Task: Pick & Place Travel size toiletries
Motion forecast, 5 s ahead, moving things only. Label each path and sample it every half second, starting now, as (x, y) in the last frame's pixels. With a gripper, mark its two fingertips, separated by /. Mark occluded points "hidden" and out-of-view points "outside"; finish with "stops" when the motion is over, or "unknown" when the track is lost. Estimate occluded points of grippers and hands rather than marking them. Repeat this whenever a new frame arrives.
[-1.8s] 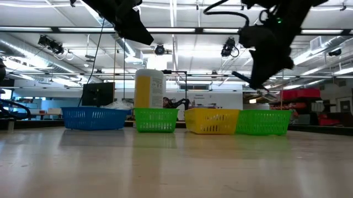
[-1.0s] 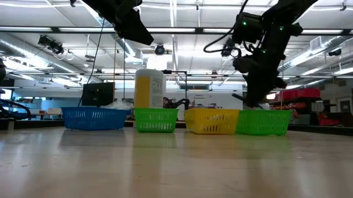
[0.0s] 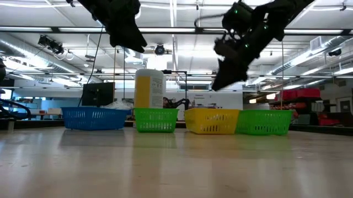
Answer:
dark toothbrush: hidden hidden hidden hidden hidden hidden hidden (2, 134) (82, 115) (163, 73) (204, 38)
robot's left gripper: (144, 51)/(146, 45) (121, 55)/(126, 47) (31, 75)/(41, 66) outside outside outside outside outside (78, 125)/(79, 126) (181, 59)/(182, 58) (211, 31)/(212, 30)
robot's right gripper: (214, 90)/(217, 92) (194, 66)/(196, 69) (190, 59)/(193, 61) (191, 61)/(195, 63) (190, 61)/(195, 63) (189, 58)/(194, 61) (189, 57)/(193, 60) (189, 57)/(193, 60) (188, 56)/(191, 59) (219, 57)/(221, 61) (238, 25)/(236, 33)

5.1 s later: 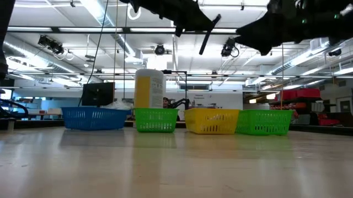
dark toothbrush: (209, 34) (211, 29) (211, 29) (211, 30) (211, 30) (212, 36) (230, 64) (253, 99) hidden hidden hidden
robot's left gripper: (212, 27)/(213, 26) (215, 21)/(216, 20) (215, 21)/(216, 19) (214, 24)/(215, 23) (213, 25)/(215, 23) (207, 36)/(209, 34) (183, 54)/(188, 54) (180, 44)/(185, 44) (179, 46)/(183, 45) (140, 20)/(143, 20) outside
robot's right gripper: (235, 33)/(234, 40) (210, 33)/(209, 40) (201, 33)/(201, 38) (201, 35)/(201, 36) (201, 34)/(201, 36) (202, 40)/(202, 42) (222, 81)/(223, 82) (254, 110)/(255, 111) (251, 106)/(255, 109) (225, 35)/(225, 37) (242, 5)/(242, 5)

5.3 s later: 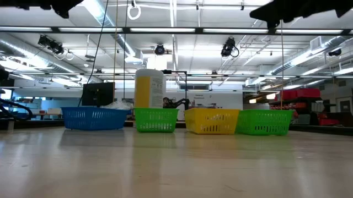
robot's left gripper: outside (92, 10)/(85, 4) (93, 19)/(86, 12) (94, 24)/(85, 18) (95, 32)/(87, 26) (96, 43)/(88, 38) (96, 50)/(87, 45) stops
robot's right gripper: (250, 15)/(250, 15) (274, 18)/(274, 18) (282, 32)/(282, 32) (284, 41)/(284, 41) (271, 56)/(271, 56) stops

